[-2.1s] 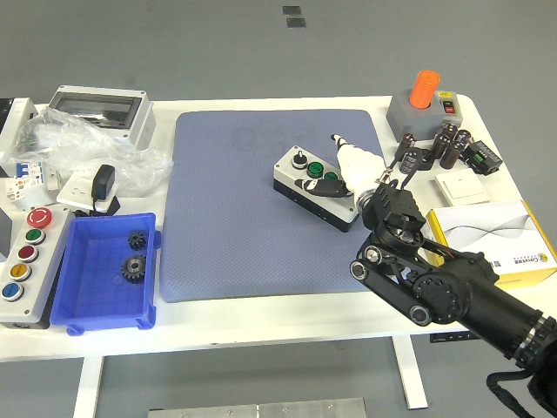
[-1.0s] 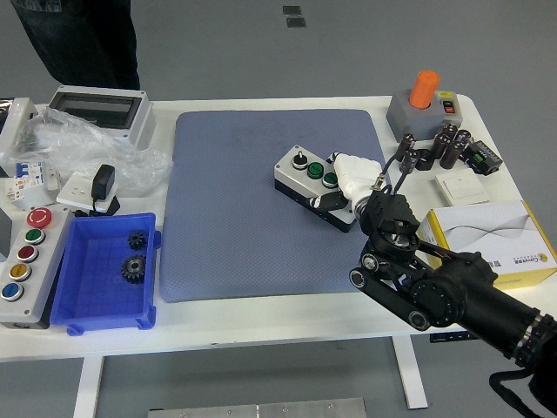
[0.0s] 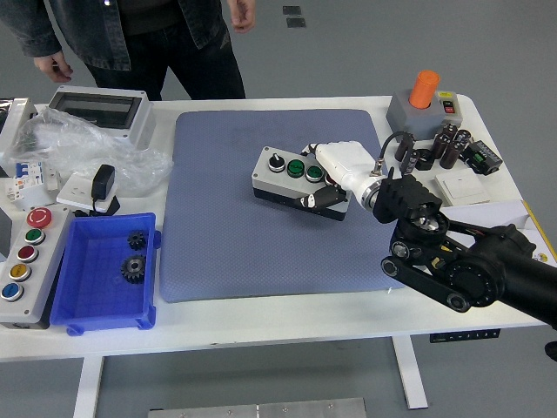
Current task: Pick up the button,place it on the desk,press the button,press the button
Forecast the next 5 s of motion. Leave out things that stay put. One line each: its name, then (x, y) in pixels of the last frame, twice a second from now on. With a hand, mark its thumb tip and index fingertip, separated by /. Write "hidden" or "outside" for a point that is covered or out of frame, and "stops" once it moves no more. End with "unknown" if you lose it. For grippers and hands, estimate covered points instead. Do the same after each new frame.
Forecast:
grey button box with selector switch and green and red buttons: (303, 183) (298, 193) (299, 201) (300, 202) (303, 200) (305, 197) (306, 194) (308, 191) (310, 190) stops
white and black robot hand: (297, 202)/(303, 153) (294, 214)/(293, 164) (295, 222)/(292, 173) (297, 223)/(293, 174) (301, 221)/(295, 173) (307, 218)/(294, 167) (311, 214)/(293, 160) (312, 209)/(295, 156) (314, 207)/(297, 155) (314, 207)/(298, 156) (318, 202)/(301, 154)

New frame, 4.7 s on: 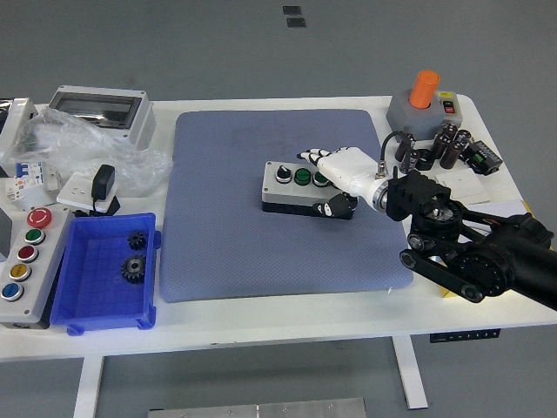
white and black robot hand: (314, 207)/(298, 156) (320, 199)/(302, 152) (324, 193)/(306, 147) (345, 180)/(334, 131) (355, 182)/(348, 134) (349, 190)/(344, 150) (350, 189)/(343, 157) (349, 186)/(342, 160) (353, 183)/(342, 163) (354, 185)/(343, 168) (363, 148)/(349, 129)

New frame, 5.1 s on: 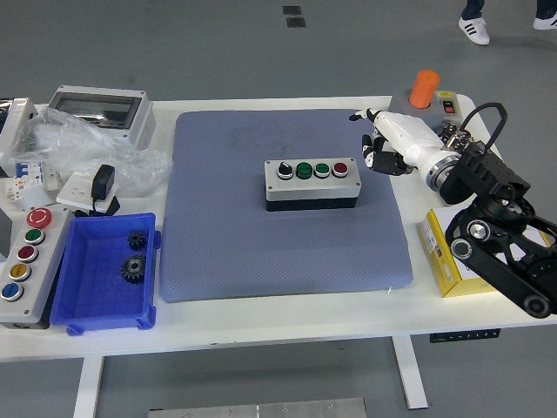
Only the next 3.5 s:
white and black robot hand: (366, 138)/(351, 118) (399, 150)/(422, 107) (446, 159)/(462, 102) (482, 148)/(482, 97) (497, 142)/(491, 91) (503, 119)/(477, 96) (499, 108)/(466, 96) (489, 106)/(458, 96)

